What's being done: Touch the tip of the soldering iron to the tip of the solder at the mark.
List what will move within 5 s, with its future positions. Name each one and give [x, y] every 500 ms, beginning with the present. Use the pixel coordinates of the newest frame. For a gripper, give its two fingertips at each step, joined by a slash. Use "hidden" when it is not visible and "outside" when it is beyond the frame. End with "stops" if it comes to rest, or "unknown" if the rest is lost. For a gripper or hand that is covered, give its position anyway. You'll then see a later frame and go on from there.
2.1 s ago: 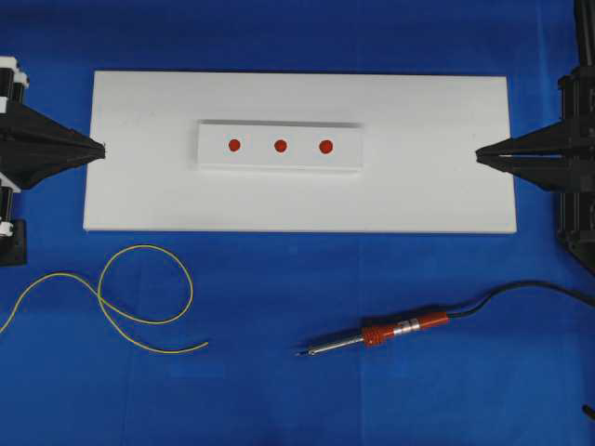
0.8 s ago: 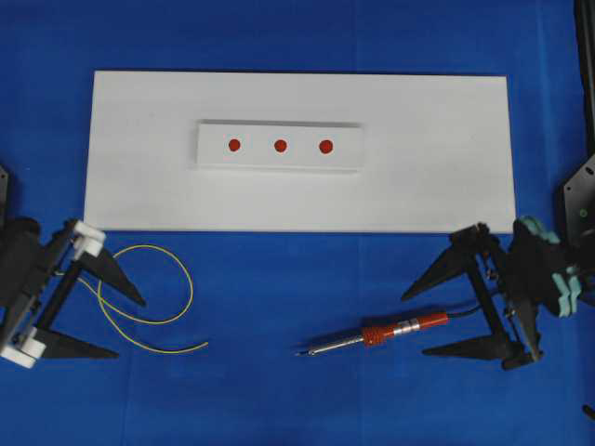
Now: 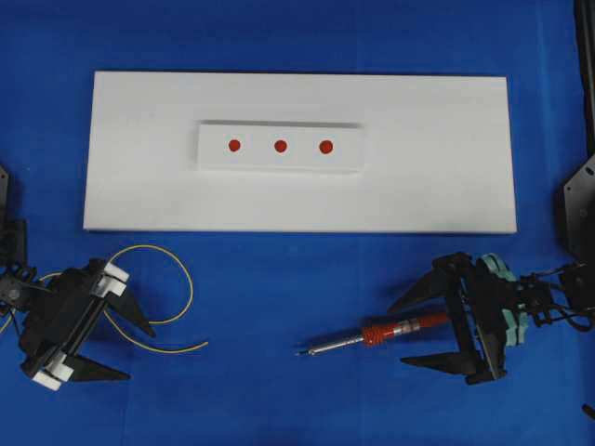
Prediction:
red-handled soldering iron: [383, 333] [383, 333] [380, 330] [386, 333] [403, 331] [396, 273] [384, 185] [376, 135] [373, 134] [370, 133] [367, 137]
yellow solder wire: [115, 298] [115, 298] [116, 297] [117, 303] [114, 299] [119, 276] [123, 234] [126, 209] [122, 209] stops
robot's left gripper: [152, 334]/[122, 382] [151, 334]/[132, 368] [148, 345]/[145, 350] [155, 356]/[153, 362] [146, 352]/[144, 358] [190, 298]/[189, 305] [218, 189]/[218, 195] [224, 154]/[225, 160] [216, 157]/[216, 163] [195, 164]/[195, 170] [199, 169]/[199, 175]
robot's right gripper: [408, 365]/[395, 307] [397, 361]/[387, 312] [392, 337]/[390, 329] [396, 335]/[394, 327] [416, 337]/[413, 329] [405, 281]/[404, 273] [389, 181]/[390, 173] [384, 145]/[386, 137] [385, 145]/[387, 138] [375, 143]/[377, 136] [375, 146]/[376, 139]

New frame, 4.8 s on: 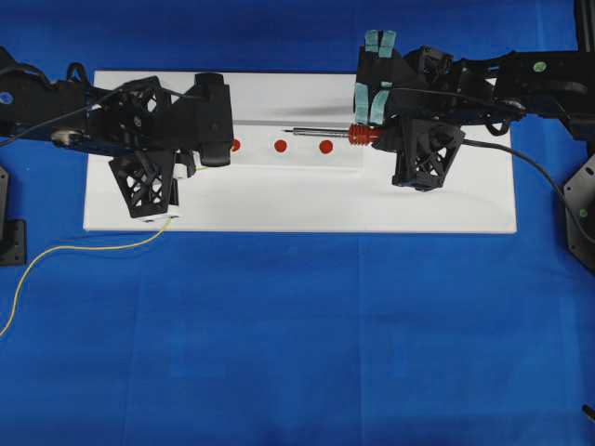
red-handled soldering iron: [368, 136] [361, 138] [334, 138] [317, 139] [317, 140] [317, 142] [317, 142] [317, 143] [317, 143] [317, 143] [327, 139]
robot's left gripper: [201, 168]/[201, 174] [198, 168]/[199, 173] [199, 168]/[199, 173] [199, 168]/[199, 173] [199, 168]/[199, 173] [199, 168]/[199, 173] [200, 168]/[200, 173] [199, 168]/[200, 173] [200, 168]/[200, 173] [185, 162]/[185, 168] [178, 163]/[178, 168]
robot's right gripper: [375, 145]/[376, 138] [367, 148]/[368, 141] [332, 148]/[333, 140] [323, 151]/[324, 144] [322, 151]/[324, 144] [322, 151]/[324, 143] [323, 151]/[325, 144] [323, 151]/[324, 144] [323, 151]/[324, 144] [323, 151]/[324, 144] [328, 148]/[329, 141]

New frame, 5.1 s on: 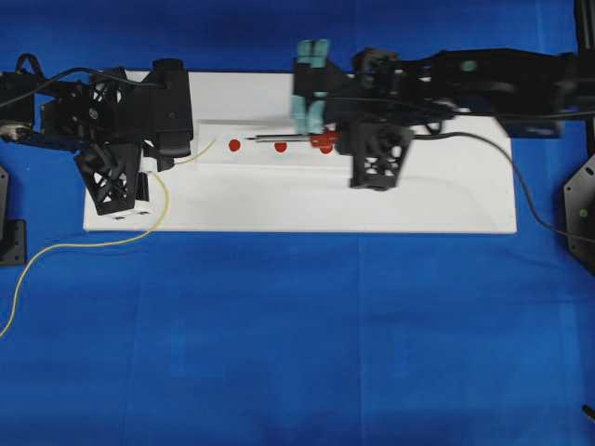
red-handled soldering iron: [330, 138] [373, 143] [376, 142] [376, 144] [372, 147] [368, 151] stops
yellow solder wire: [109, 206] [111, 206] [122, 206] [139, 206] [139, 206] [139, 205] [139, 206] [139, 206] [139, 206] [136, 207] [132, 207]
robot's left gripper: [178, 163]/[178, 168] [178, 162]/[179, 168] [223, 169]/[224, 175] [256, 172]/[256, 177] [250, 167]/[250, 172] [249, 169]/[250, 174] [249, 173]/[250, 178] stops
robot's right gripper: [337, 146]/[338, 139] [383, 152]/[385, 145] [383, 151]/[385, 144] [384, 152]/[386, 145] [383, 153]/[384, 145] [375, 158]/[376, 151] stops

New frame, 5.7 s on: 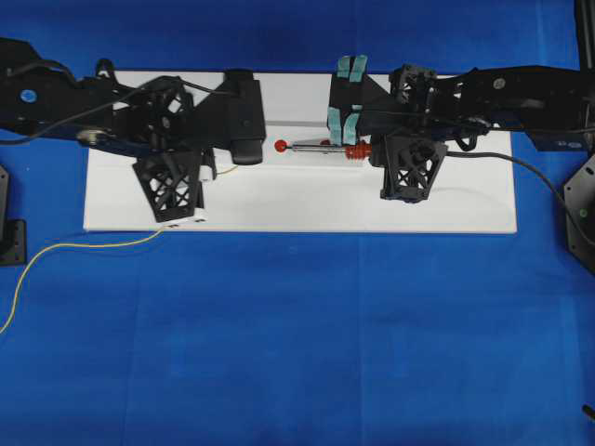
red-handled soldering iron: [363, 151] [371, 147] [406, 144] [425, 143] [423, 145] [420, 148] [414, 153] [410, 155] stops
yellow solder wire: [127, 208] [125, 208] [125, 208] [136, 207] [149, 204] [157, 201] stops
robot's left gripper: [221, 172]/[221, 177] [217, 171]/[218, 177] [219, 172]/[219, 177] [244, 171]/[245, 177] [301, 166]/[302, 171] [305, 166]/[306, 171] [298, 168]/[299, 173] [298, 168]/[299, 174] [298, 169]/[299, 175] stops
robot's right gripper: [371, 159]/[373, 152] [376, 159]/[377, 151] [424, 154]/[426, 146] [433, 151]/[436, 144] [432, 153]/[435, 146] [430, 153]/[432, 145] [420, 162]/[422, 154] stops

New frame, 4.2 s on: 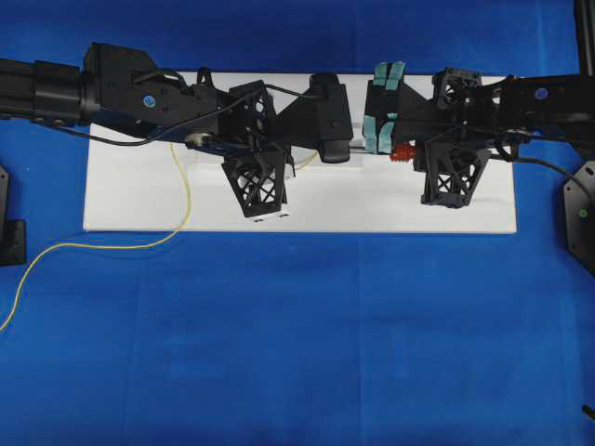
red-handled soldering iron: [408, 152] [407, 152] [407, 152] [407, 152] [407, 152] [407, 152] [409, 152] [415, 158] [421, 188] [426, 219] [401, 283]
yellow solder wire: [155, 203] [155, 203] [155, 204] [155, 204] [153, 205] [146, 205] [139, 206] [133, 212] [130, 239] [128, 266] [129, 288]
robot's left gripper: [298, 170]/[299, 175] [298, 172]/[299, 177] [299, 174]/[299, 179] [298, 174]/[299, 179] [298, 174]/[299, 179] [296, 172]/[297, 177] [250, 164]/[251, 170] [242, 167]/[243, 173] [237, 170]/[238, 176] [218, 263]/[216, 269] [191, 352]/[189, 357]
robot's right gripper: [417, 160]/[419, 153] [417, 160]/[418, 153] [417, 160]/[419, 153] [417, 160]/[419, 153] [418, 161]/[419, 153] [417, 160]/[419, 153] [417, 160]/[419, 153] [430, 155]/[432, 148] [456, 155]/[458, 147] [434, 233]/[435, 224] [404, 315]/[403, 307]

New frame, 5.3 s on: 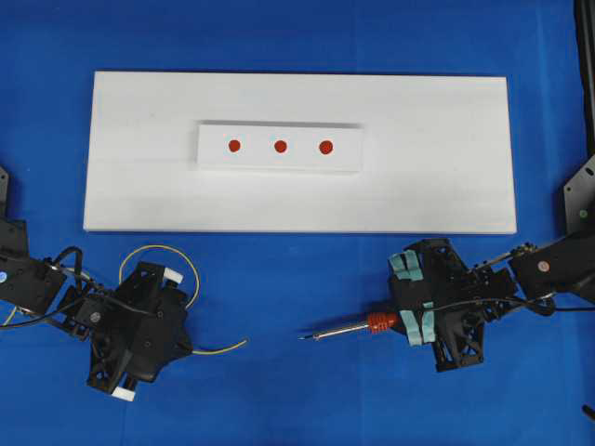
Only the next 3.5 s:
robot's left gripper: [192, 352]/[190, 357] [194, 343]/[185, 365] [188, 299]/[168, 355] [153, 187]/[139, 249] [81, 173]/[68, 231] [73, 177]/[60, 233] stops
robot's right gripper: [396, 326]/[394, 318] [396, 345]/[390, 302] [407, 331]/[396, 269] [458, 231]/[455, 162] [504, 236]/[498, 174] [498, 244]/[491, 184] stops

